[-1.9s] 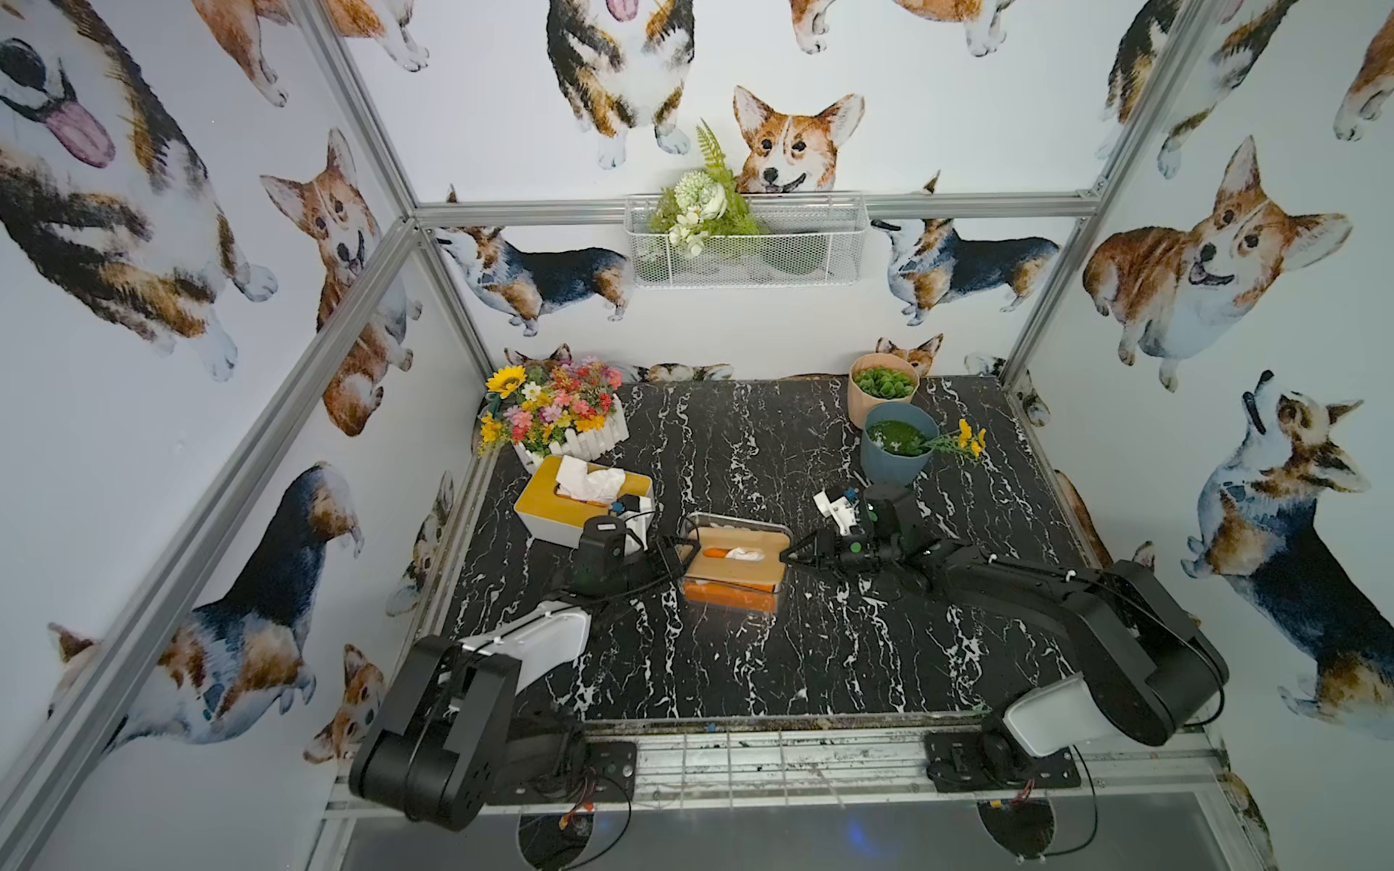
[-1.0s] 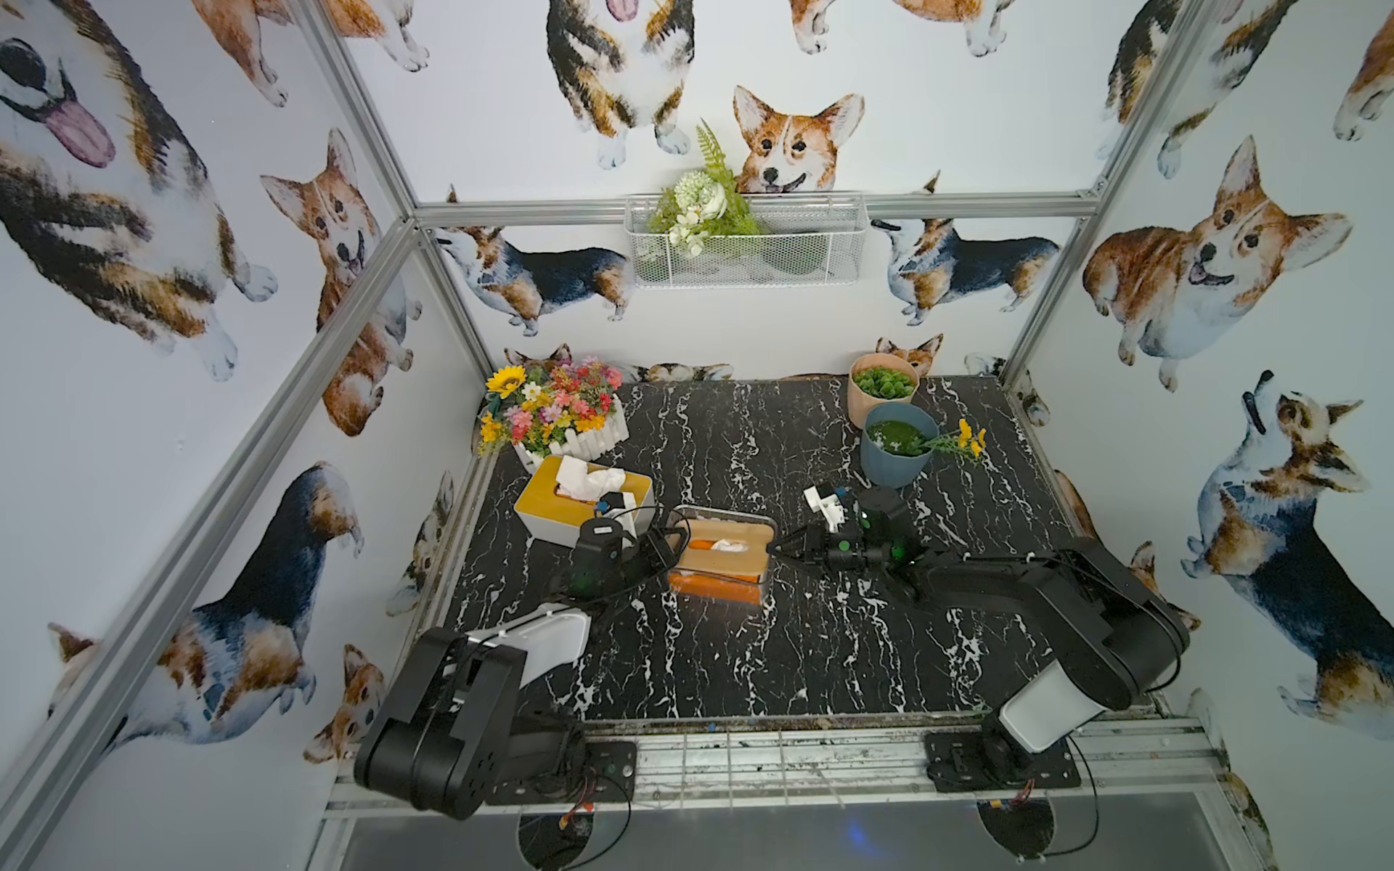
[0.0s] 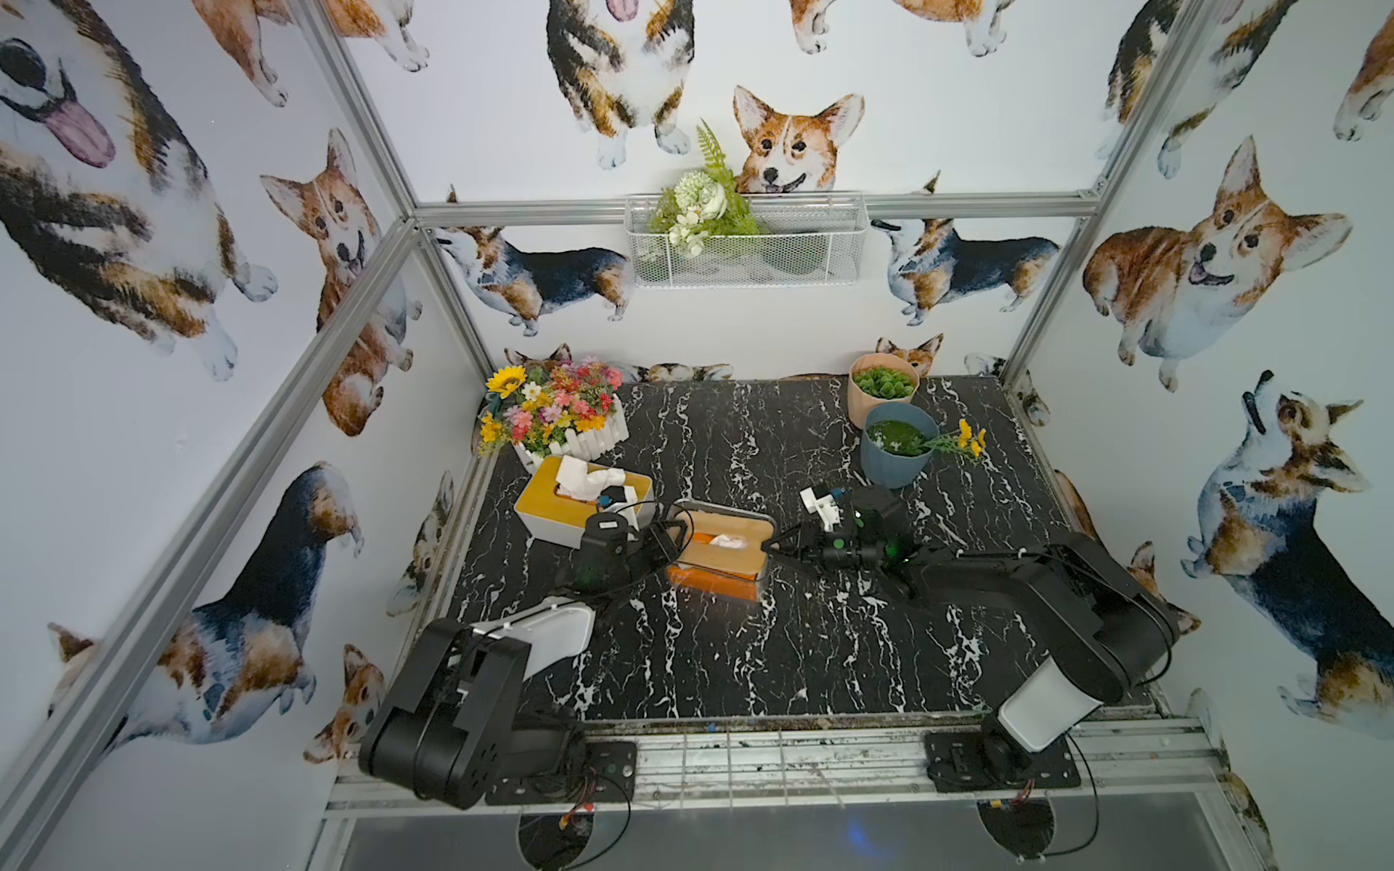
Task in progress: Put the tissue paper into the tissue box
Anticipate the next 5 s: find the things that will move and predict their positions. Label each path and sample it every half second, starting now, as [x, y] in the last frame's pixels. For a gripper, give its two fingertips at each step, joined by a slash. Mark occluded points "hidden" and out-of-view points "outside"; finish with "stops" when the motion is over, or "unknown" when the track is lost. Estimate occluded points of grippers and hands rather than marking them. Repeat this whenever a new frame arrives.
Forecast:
clear plastic tissue box: [719, 551] [726, 556] [734, 561] [745, 567] stops
wooden slotted lid: [721, 542] [729, 547] [738, 552] [748, 559] [752, 562] stops
orange pack of white tissue paper: [719, 557] [726, 562] [734, 568] [745, 573] stops
left gripper: [688, 523]/[688, 529] [696, 527]/[696, 534] [704, 533]/[704, 539] [710, 541]/[710, 547] stops
right gripper: [760, 542]/[760, 549] [769, 548]/[769, 555] [777, 555]/[777, 561] [786, 556]/[786, 563] [796, 557]/[796, 563] [790, 565]/[790, 572] [781, 574]/[781, 580] [783, 568]/[783, 575] [784, 578]/[784, 585] stops

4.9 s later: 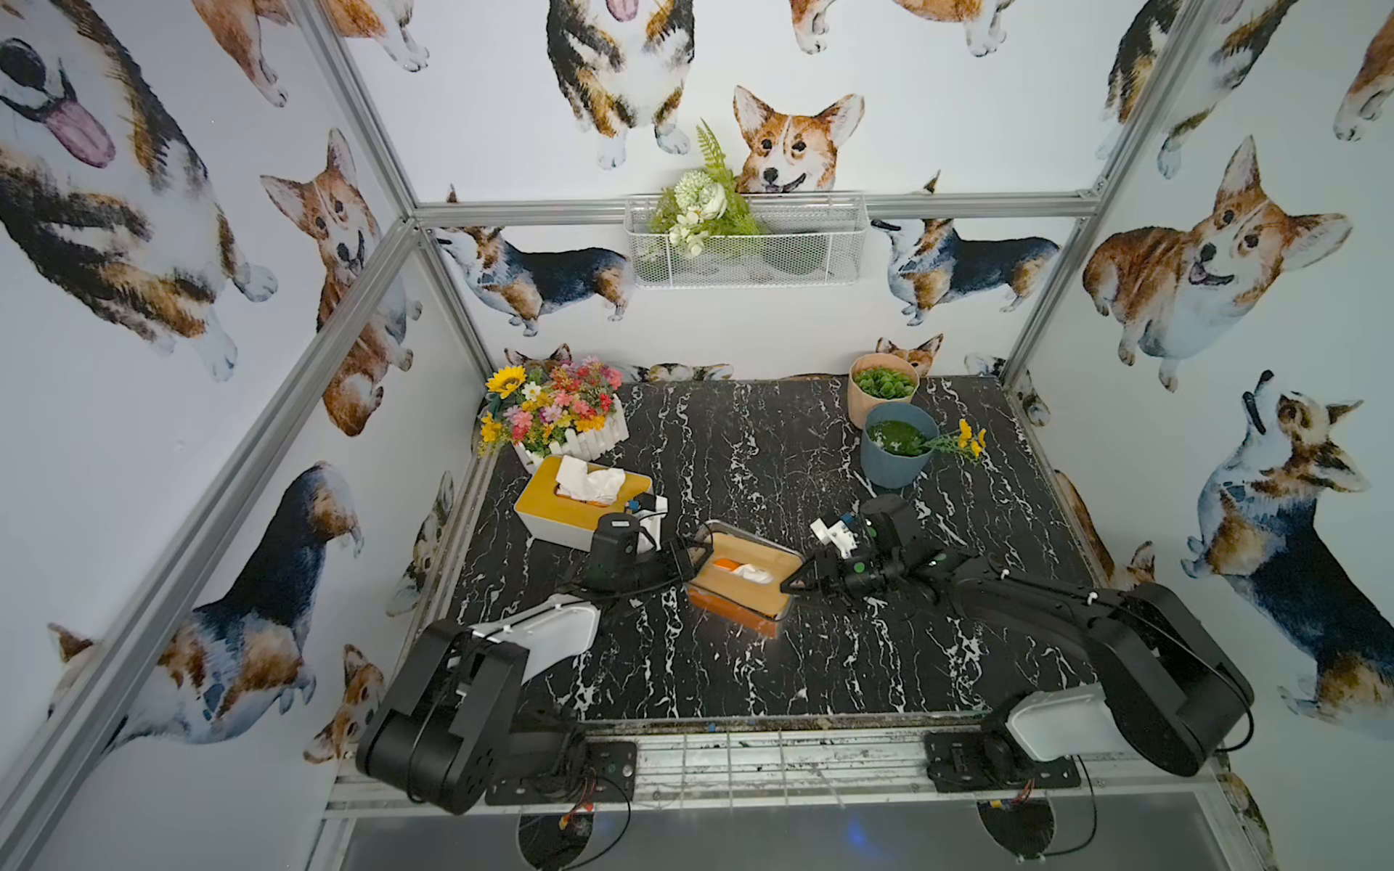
left gripper: [712, 544]/[712, 551] [711, 544]/[711, 550] [711, 543]/[711, 549] [709, 541]/[709, 547] [708, 536]/[708, 544] [709, 528]/[709, 540] [713, 524]/[706, 538] [729, 522]/[718, 539] [729, 517]/[718, 535] [725, 510]/[714, 529] [767, 538]/[754, 560]
right gripper: [780, 586]/[780, 592] [778, 589]/[778, 596] [776, 592]/[776, 599] [775, 596]/[775, 602] [776, 593]/[776, 600] [779, 569]/[782, 578] [787, 574]/[791, 583] [761, 561]/[767, 570] [741, 557]/[748, 568] [728, 557]/[736, 571] [826, 544]/[832, 564]

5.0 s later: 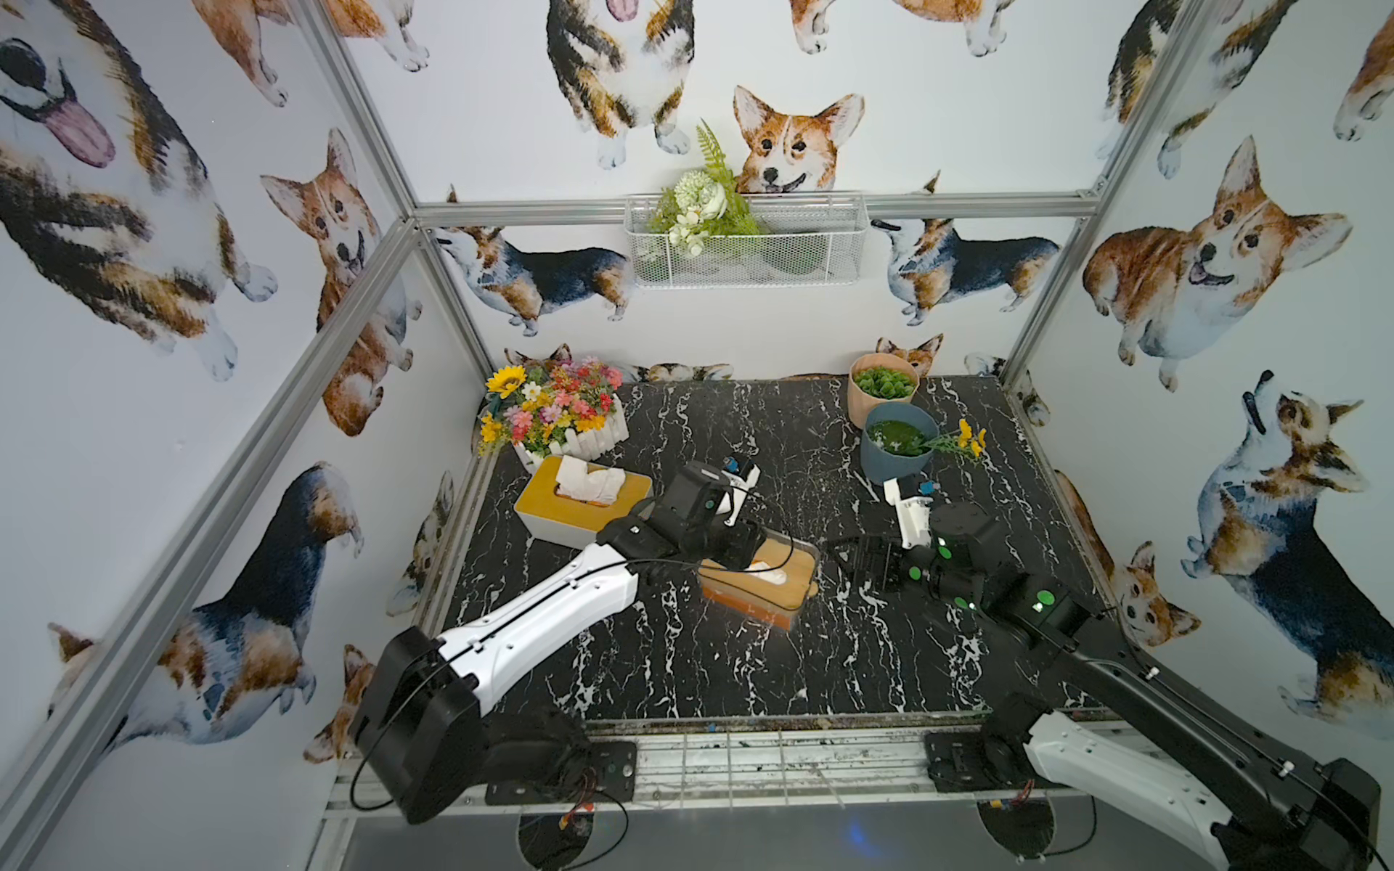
left gripper: [767, 538]/[754, 560] [778, 560]/[764, 581] [779, 567]/[768, 583] [777, 571]/[769, 581] [772, 563]/[765, 575] [760, 544]/[752, 563] [731, 529]/[721, 551] [686, 536]/[686, 560] [686, 536]/[686, 560] [687, 536]/[687, 560] [699, 533]/[696, 558]
right gripper: [826, 544]/[832, 564] [832, 564]/[839, 581] [827, 564]/[833, 581] [826, 564]/[832, 581] [820, 564]/[828, 581] [803, 560]/[812, 576] [765, 547]/[775, 563] [732, 549]/[747, 568] [745, 554]/[758, 571] [754, 551]/[763, 566] [757, 550]/[767, 565]

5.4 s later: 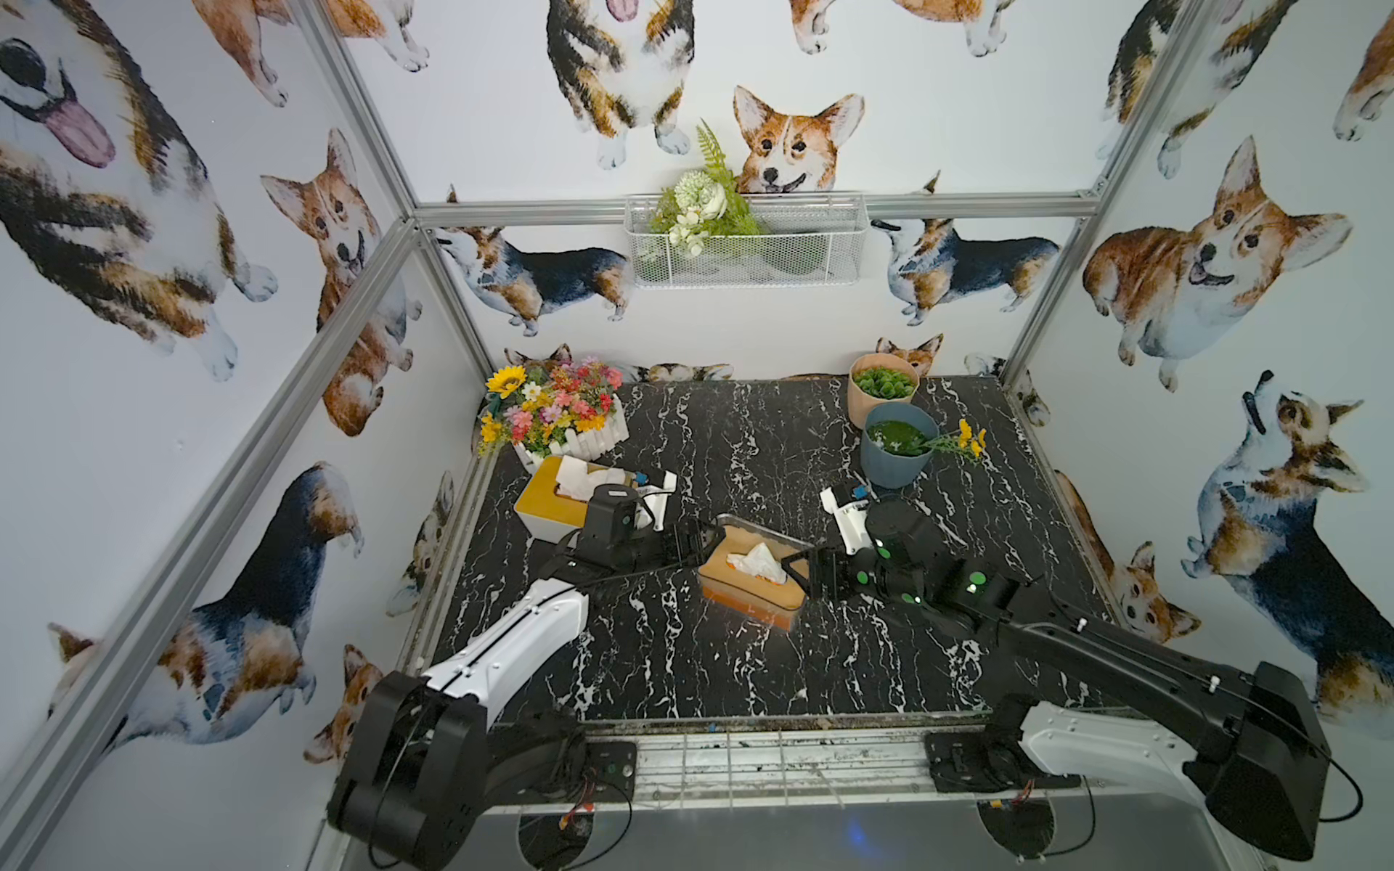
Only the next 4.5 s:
clear plastic tissue box: [756, 573] [758, 571] [762, 555] [760, 522] [759, 498] stops
wooden slotted lid: [756, 566] [758, 564] [762, 549] [760, 516] [759, 493] stops
orange pack of white tissue paper: [754, 579] [756, 577] [760, 562] [760, 528] [759, 504] stops
left gripper: [723, 527]/[710, 553] [743, 536]/[728, 555] [747, 528]/[735, 546] [749, 497]/[738, 517] [729, 473]/[722, 497] [632, 483]/[651, 505] [539, 486]/[589, 493] [541, 493]/[598, 496] [543, 499]/[606, 498] [544, 499]/[610, 495]
right gripper: [780, 560]/[793, 579] [782, 575]/[795, 592] [778, 549]/[790, 566] [778, 501]/[788, 518] [804, 482]/[810, 503] [878, 504]/[871, 536] [918, 523]/[908, 559] [920, 530]/[913, 557] [922, 534]/[917, 554] [927, 523]/[921, 543]

